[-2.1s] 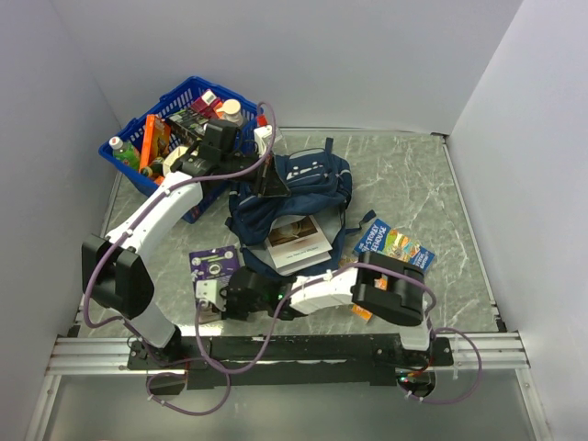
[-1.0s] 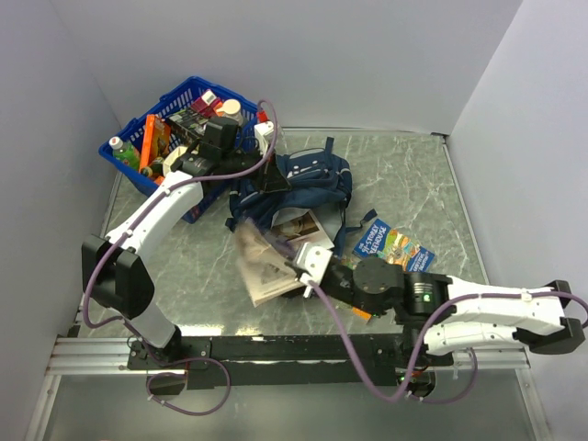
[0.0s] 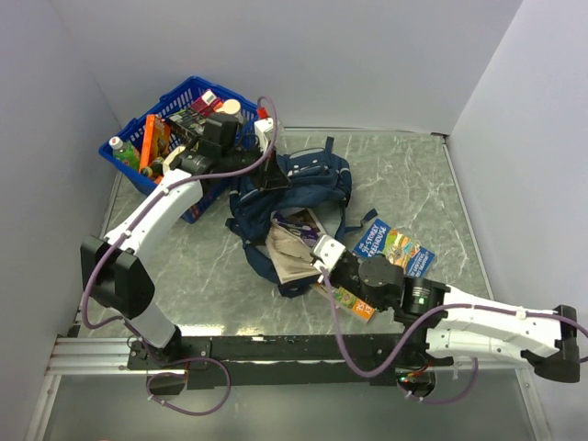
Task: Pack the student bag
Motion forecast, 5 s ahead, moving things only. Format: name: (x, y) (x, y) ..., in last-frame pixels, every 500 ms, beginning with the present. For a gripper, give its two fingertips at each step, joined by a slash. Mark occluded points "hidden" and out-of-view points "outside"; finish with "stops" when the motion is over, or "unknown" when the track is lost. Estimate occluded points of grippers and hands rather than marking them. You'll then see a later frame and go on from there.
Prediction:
navy blue backpack: (290, 219) (290, 219) (290, 219) (289, 224) (286, 233) (286, 234) (286, 234) (285, 233) (281, 231) stops
purple book: (297, 244) (306, 244) (314, 244) (316, 249) (311, 260) (304, 260) (304, 256) (302, 251) (294, 250) (292, 252) (289, 253)
white book with brown photo: (299, 237) (299, 237) (298, 238) (295, 243) (288, 253) (285, 255) (286, 256) (285, 256) (281, 257) (279, 258) (276, 260)
robot's left gripper: (291, 183)/(291, 183) (294, 184)/(294, 184) (295, 184)/(295, 184) (296, 186)/(296, 186) (297, 196)/(297, 196) (298, 200)/(298, 200) (300, 203)/(300, 203) (301, 203)/(301, 203) (281, 211)/(281, 211) (279, 212)/(279, 212) (277, 214)/(277, 214)
robot's right gripper: (312, 250)/(312, 250) (303, 267)/(311, 252) (316, 242)/(331, 231) (334, 232)/(354, 228) (320, 248)/(335, 248) (316, 254)/(327, 253) (292, 236)/(299, 234) (303, 239)/(317, 232) (348, 279)/(375, 288) (361, 291)/(387, 308) (364, 285)/(375, 294)

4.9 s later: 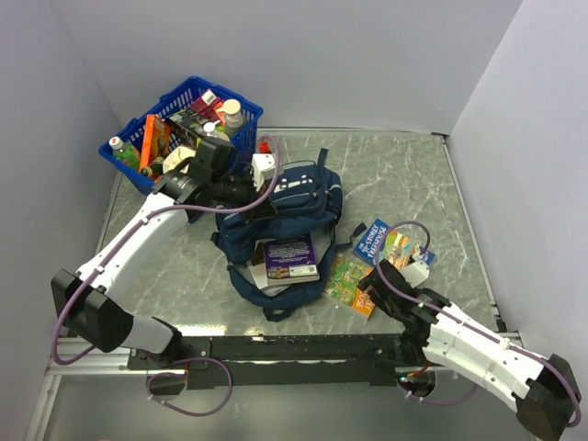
orange and green book: (351, 283) (346, 278) (358, 250) (342, 260) (322, 260) (312, 248) (298, 251) (296, 250) (294, 250) stops
robot's left gripper: (278, 214)/(278, 214) (277, 216)/(277, 216) (280, 218)/(280, 218) (285, 209)/(285, 209) (287, 210)/(287, 210) (290, 213)/(290, 213) (293, 213)/(293, 213) (292, 209)/(292, 209) (289, 209)/(289, 209) (276, 208)/(276, 208) (275, 206)/(275, 206)
robot's right gripper: (361, 283)/(379, 298) (371, 280)/(371, 280) (393, 242)/(394, 243) (376, 246)/(377, 246) (353, 240)/(354, 241) (349, 239)/(350, 241) (313, 232)/(331, 245) (341, 249)/(361, 260) (405, 238)/(423, 264) (414, 254)/(430, 280) (409, 260)/(412, 264)

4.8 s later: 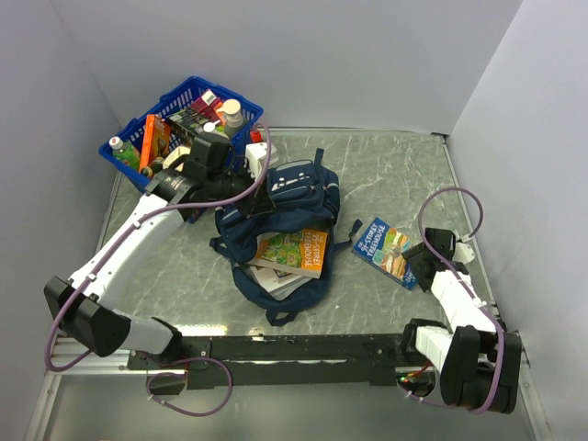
orange and green book: (289, 251) (289, 251) (289, 251) (289, 251) (289, 251) (289, 251) (289, 251) (289, 251) (291, 249) (296, 245) (299, 242)
blue Treehouse book: (392, 252) (384, 236) (374, 240) (373, 242) (373, 242) (366, 235) (363, 231) (370, 223) (374, 224) (368, 241) (363, 247)
white book with brown photo: (277, 264) (277, 264) (277, 264) (277, 264) (277, 264) (277, 264) (277, 264) (277, 264) (279, 262) (283, 259) (287, 257)
robot's left gripper: (275, 207)/(275, 207) (275, 205)/(275, 205) (275, 204)/(275, 204) (278, 202)/(278, 202) (277, 204)/(277, 204) (277, 204)/(277, 204) (278, 205)/(278, 205) (276, 206)/(276, 206) (279, 203)/(279, 203) (288, 196)/(288, 196) (295, 198)/(295, 198)
robot's right gripper: (409, 258)/(420, 278) (405, 258)/(405, 258) (396, 246)/(396, 246) (396, 219)/(406, 235) (387, 245)/(401, 269) (385, 244)/(395, 263) (381, 249)/(381, 249) (387, 232)/(388, 232) (388, 220)/(389, 221) (383, 237)/(383, 239) (378, 244)/(379, 245)

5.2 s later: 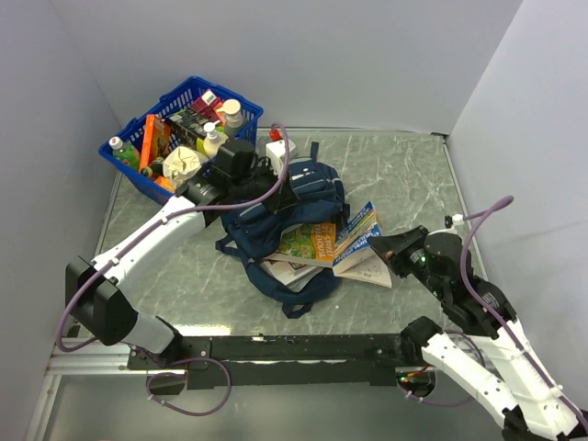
navy blue backpack: (286, 230) (286, 230) (287, 230) (287, 230) (287, 230) (285, 230) (281, 236) (279, 238) (277, 240) (278, 240) (286, 234)
orange and green book: (300, 242) (300, 242) (301, 242) (301, 242) (301, 242) (300, 244) (295, 252) (292, 254) (289, 256) (290, 256) (297, 244)
blue Treehouse book: (361, 247) (353, 244) (322, 244) (314, 239) (312, 235) (312, 238) (306, 246) (298, 251) (292, 254) (292, 253) (298, 244)
white book with brown photo: (288, 256) (288, 256) (289, 256) (289, 256) (289, 256) (288, 258) (282, 265) (279, 267) (277, 269) (277, 269) (286, 262)
robot's left gripper: (299, 199)/(299, 199) (301, 199)/(301, 199) (302, 199)/(302, 199) (300, 199)/(300, 199) (296, 201)/(296, 201) (292, 206)/(292, 206) (288, 215)/(288, 215) (287, 215)/(287, 215) (287, 214)/(287, 214) (287, 212)/(287, 212) (289, 203)/(289, 203)
robot's right gripper: (369, 240)/(370, 241) (353, 233)/(354, 235) (318, 240)/(320, 241) (308, 258)/(309, 258) (307, 269)/(321, 270) (361, 242)/(361, 242) (343, 225)/(343, 225) (319, 231)/(319, 231) (332, 265)/(337, 265) (321, 290)/(331, 291) (338, 265)/(338, 265)

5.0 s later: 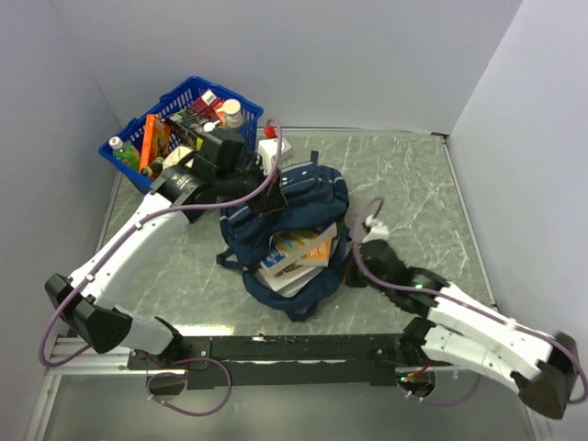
navy blue backpack: (286, 234) (294, 211) (279, 199) (275, 235) (283, 234) (284, 227) (284, 225) (285, 225) (287, 225) (292, 228) (297, 231)
orange and green book: (297, 244) (297, 219) hidden hidden hidden hidden hidden hidden hidden hidden hidden
blue Treehouse book: (298, 244) (294, 212) (288, 201) (294, 238) hidden hidden hidden hidden hidden hidden hidden
white book with brown photo: (286, 263) (292, 232) (291, 209) (299, 246) (317, 248) hidden hidden hidden hidden hidden hidden
robot's left gripper: (289, 205)/(289, 205) (278, 180)/(278, 180) (262, 168)/(262, 168) (293, 199)/(293, 199) (339, 208)/(339, 208) (334, 174)/(352, 192) (281, 187)/(294, 211) (275, 200)/(286, 225) (274, 200)/(285, 225) (274, 203)/(285, 228) (278, 268)/(277, 300)
robot's right gripper: (336, 269)/(336, 269) (340, 221)/(340, 221) (328, 170)/(328, 170) (326, 211)/(326, 211) (365, 217)/(383, 223) (334, 274)/(353, 273) (314, 294)/(331, 290) (317, 283)/(326, 281) (314, 288)/(326, 285) (323, 287)/(323, 287) (327, 297)/(327, 297)

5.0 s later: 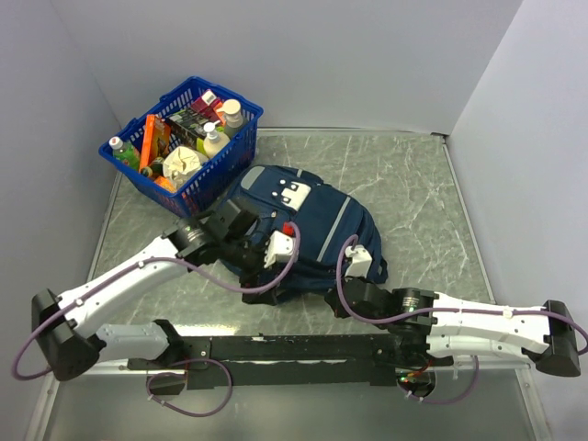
navy blue backpack: (297, 231) (296, 232) (294, 233) (293, 235) (285, 241) (284, 237) (287, 228) (289, 218) (286, 214) (285, 213) (288, 219)
robot's left gripper: (278, 270)/(277, 302) (298, 274)/(298, 306) (314, 280)/(313, 305) (316, 286)/(316, 286) (291, 296)/(291, 296) (292, 290)/(292, 290) (317, 253)/(317, 253) (316, 255)/(316, 255) (310, 255)/(310, 255) (310, 255)/(310, 255) (313, 260)/(313, 260)
robot's right gripper: (327, 297)/(327, 297) (324, 298)/(324, 298) (317, 295)/(317, 295) (324, 294)/(324, 294) (353, 287)/(353, 287) (334, 294)/(346, 289) (330, 276)/(348, 270) (330, 257)/(343, 253) (323, 254)/(332, 251) (327, 252)/(327, 252) (339, 259)/(339, 259)

